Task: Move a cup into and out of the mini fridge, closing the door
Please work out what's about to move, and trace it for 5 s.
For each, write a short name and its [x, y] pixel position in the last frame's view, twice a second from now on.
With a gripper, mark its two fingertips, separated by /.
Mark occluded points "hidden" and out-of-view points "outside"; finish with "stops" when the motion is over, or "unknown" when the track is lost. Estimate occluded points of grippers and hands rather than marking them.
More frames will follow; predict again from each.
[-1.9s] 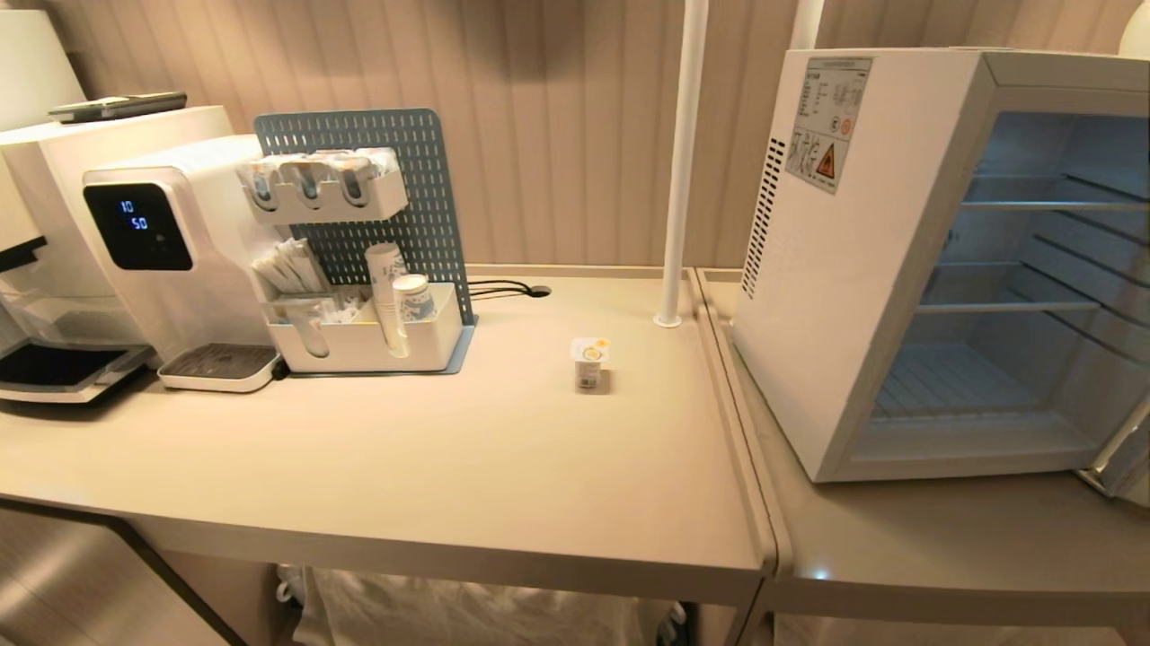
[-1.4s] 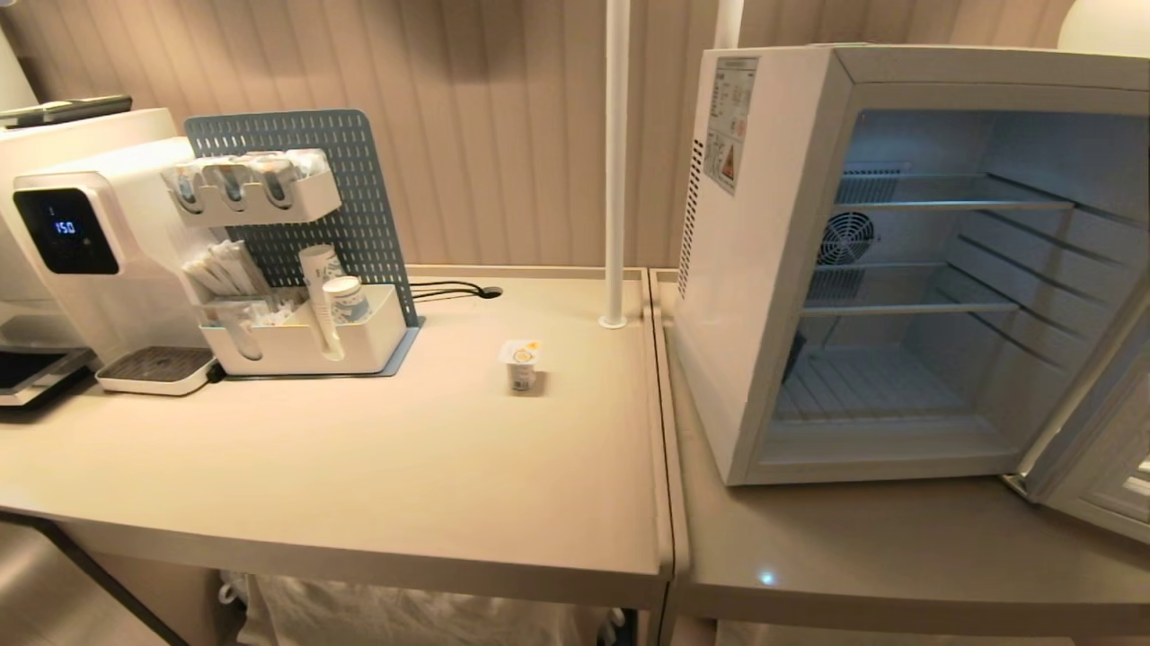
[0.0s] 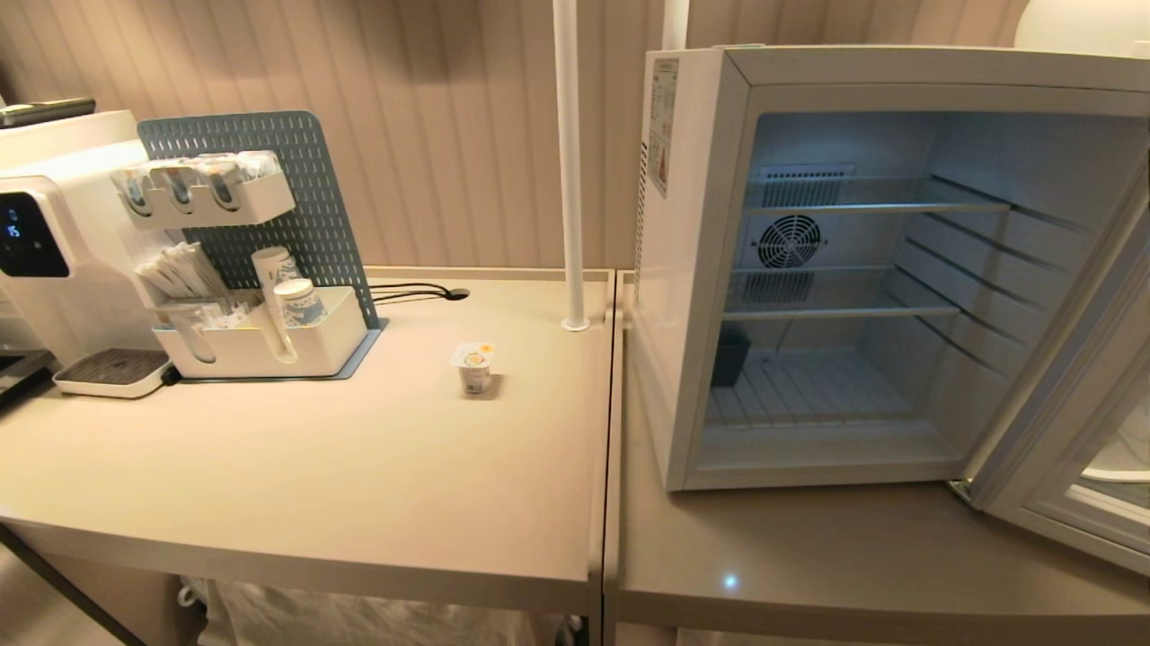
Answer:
white yogurt cup with dark lettering: hidden hidden hidden [1021, 385] [970, 354] [919, 322] [877, 293] [874, 284] [850, 275] [843, 267] [848, 265]
robot's right gripper: outside outside outside [944, 391]/[978, 383] [857, 316]/[893, 313] [835, 313]/[869, 311] [842, 297]/[877, 295] [843, 290]/[878, 289] [818, 283]/[850, 283] [806, 289]/[842, 289] [804, 298]/[866, 298]

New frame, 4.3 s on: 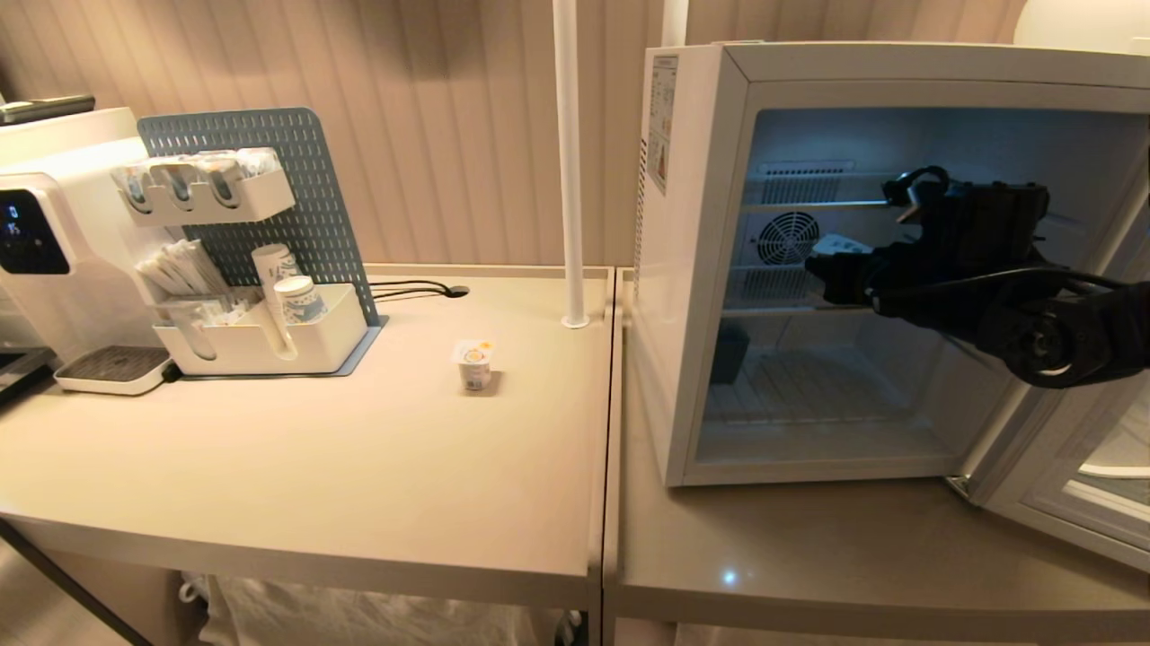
white yogurt cup with dark lettering: [839, 269] [850, 264] [845, 266] [845, 266] [845, 266] [845, 266] [845, 266] [845, 266] [845, 266] [854, 266] [929, 266]
white yogurt cup with orange lid print: [474, 366] [474, 366] [474, 366] [474, 366] [474, 366] [474, 366] [474, 366] [474, 366] [474, 366] [481, 368] [541, 366]
robot's right gripper: [809, 284]/[840, 285] [802, 294]/[857, 295] [821, 302]/[894, 302] [863, 318]/[950, 318] [1014, 388]/[1091, 387] outside outside outside outside stops

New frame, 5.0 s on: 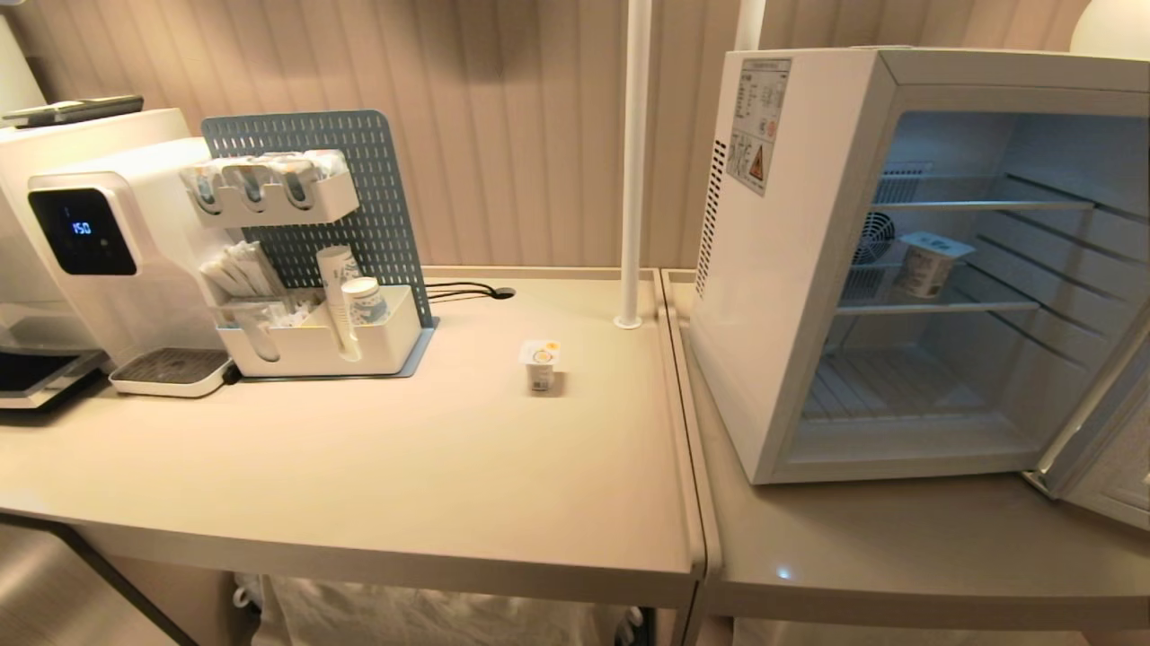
white yogurt cup with dark lettering: [929, 266] [1008, 262] [1067, 264] hidden hidden hidden hidden hidden hidden hidden hidden
white yogurt cup with orange lid print: [541, 366] [603, 363] [664, 362] [707, 361] stops
robot's right gripper: outside outside outside outside outside outside [946, 509]/[947, 508] [833, 465]/[834, 464] [760, 389]/[762, 388] [734, 394]/[752, 388] [715, 397]/[758, 383]

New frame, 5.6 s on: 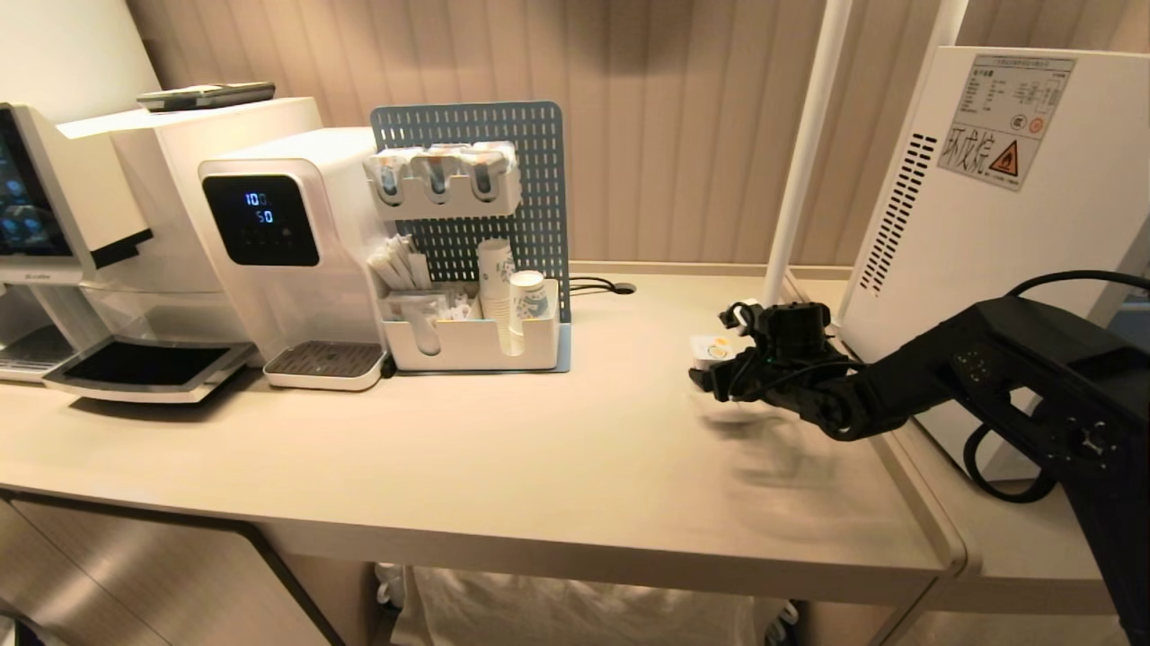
white yogurt cup with orange lid print: [710, 361] [710, 361] [710, 361] [713, 361] [779, 355] [860, 349] hidden hidden hidden hidden hidden
robot's right gripper: [694, 384]/[746, 367] [685, 380]/[739, 363] [683, 377]/[736, 361] [700, 371]/[726, 363] [720, 386]/[748, 379] [798, 362]/[834, 356] [996, 389]/[1062, 396] outside outside outside outside

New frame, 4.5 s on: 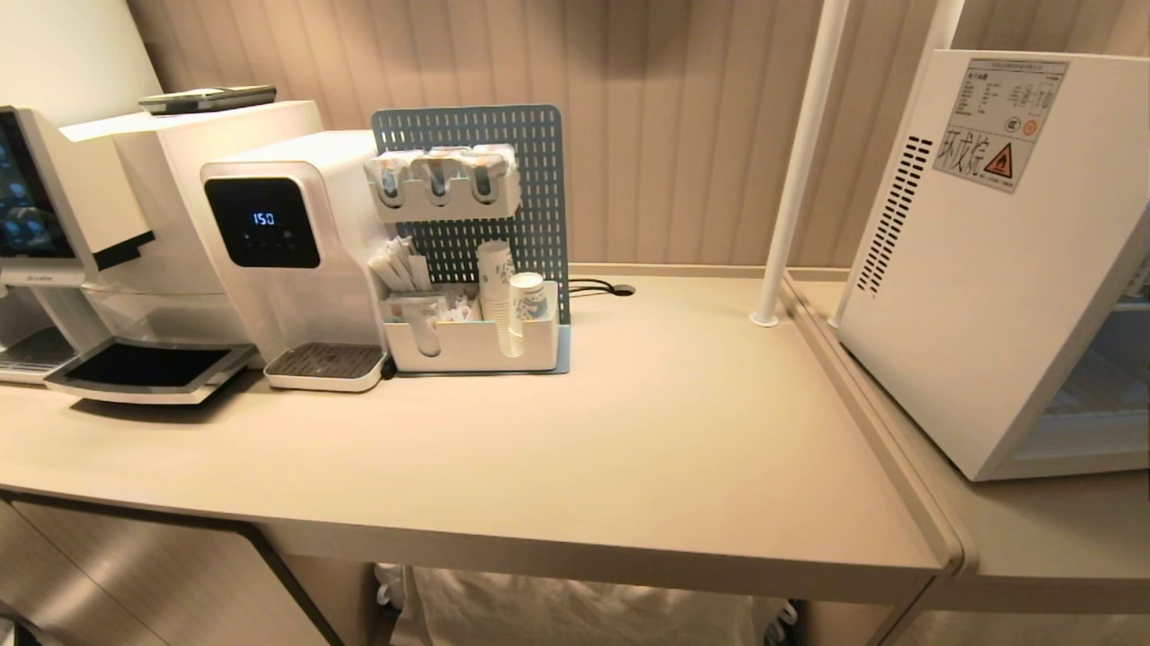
white yogurt cup with dark lettering: hidden hidden hidden [1081, 266] [997, 264] [915, 265] [879, 266] [865, 267] stops
robot's right gripper: outside outside outside outside outside outside outside outside outside outside [1137, 491]/outside

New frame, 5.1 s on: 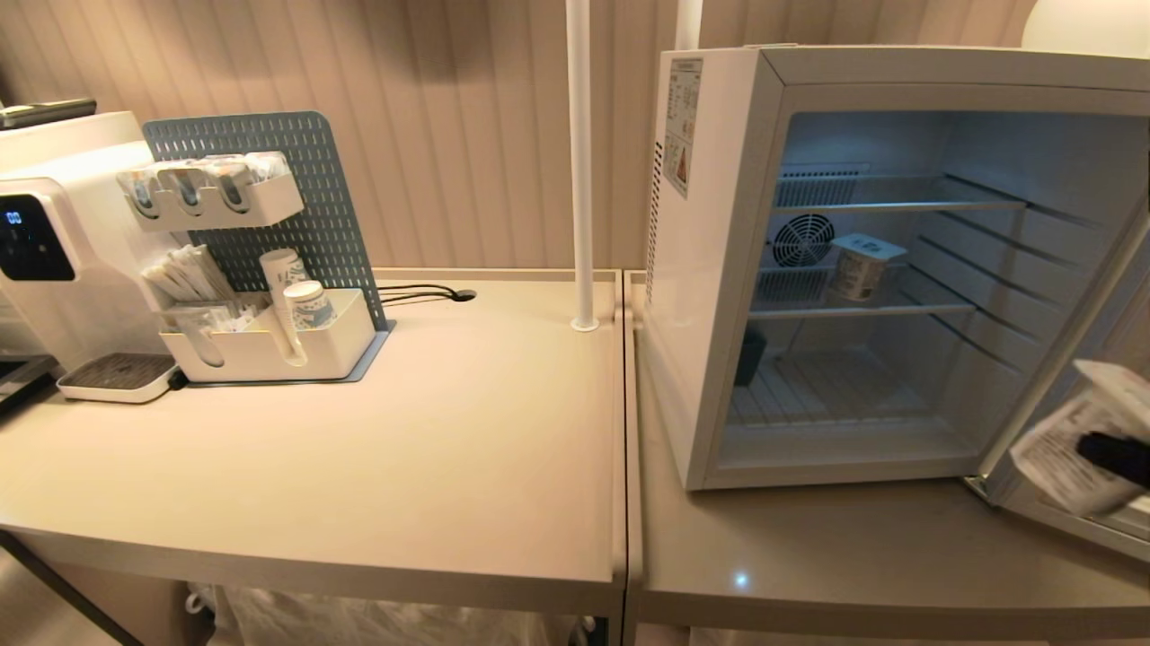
white yogurt cup with orange lid print: [1092, 443] [985, 384] [878, 324] [792, 276] stops
robot's right gripper: [1055, 453]/[1073, 434] [842, 323]/[868, 317] [778, 295]/[801, 292] [766, 308]/[787, 306] [767, 315]/[788, 313] [769, 317]/[791, 315] [761, 320]/[800, 317] [768, 326]/[826, 321] [825, 346]/[901, 338] [1006, 412]/[1032, 414] outside

